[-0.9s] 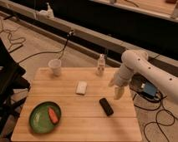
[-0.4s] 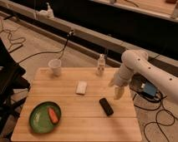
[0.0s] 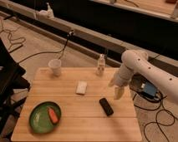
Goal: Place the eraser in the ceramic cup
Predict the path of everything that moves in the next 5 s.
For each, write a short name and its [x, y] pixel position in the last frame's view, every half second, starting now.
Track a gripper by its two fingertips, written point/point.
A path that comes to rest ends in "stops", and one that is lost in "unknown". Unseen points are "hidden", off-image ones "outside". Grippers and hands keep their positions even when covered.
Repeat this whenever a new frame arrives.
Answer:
black eraser: [106, 107] [106, 107] [106, 107] [106, 107] [106, 107] [106, 107] [106, 107] [106, 107] [106, 107] [104, 108] [102, 103]
robot's right gripper: [115, 100]/[110, 87] [115, 100]/[110, 86] [109, 92]/[107, 79] [105, 93]/[105, 80] [105, 95]/[107, 82] [106, 101]/[108, 89] [107, 107]/[110, 96] [106, 110]/[109, 99] [104, 112]/[106, 102] [102, 111]/[103, 107] [102, 106]/[103, 106]

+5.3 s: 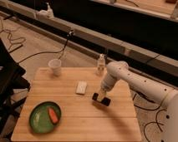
black eraser: [101, 100] [84, 79] [73, 66] [71, 64] [65, 61] [52, 55] [48, 53] [48, 52] [49, 53] [51, 54] [53, 57]
robot's right gripper: [100, 96]/[100, 95] [86, 77]/[86, 77] [73, 63]/[73, 62] [73, 63]/[74, 62] [66, 58]/[66, 57] [54, 53]/[54, 52] [51, 50]/[52, 50] [52, 50]/[53, 49] [50, 53]/[52, 50] [50, 58]/[57, 48] [51, 59]/[59, 49]

